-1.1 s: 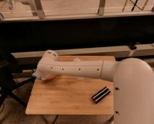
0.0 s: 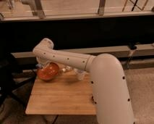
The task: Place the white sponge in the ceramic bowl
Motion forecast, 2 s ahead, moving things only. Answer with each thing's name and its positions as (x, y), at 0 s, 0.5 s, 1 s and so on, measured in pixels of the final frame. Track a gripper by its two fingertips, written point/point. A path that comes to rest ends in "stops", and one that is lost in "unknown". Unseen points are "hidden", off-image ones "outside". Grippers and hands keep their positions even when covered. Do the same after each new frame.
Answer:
bluish-white sponge: (40, 66) (45, 67) (48, 70) (49, 72) (49, 73)
robot's right gripper: (45, 68)/(44, 68) (49, 69)/(48, 69) (54, 74)/(48, 68) (58, 77)/(48, 67) (58, 78)/(47, 68)

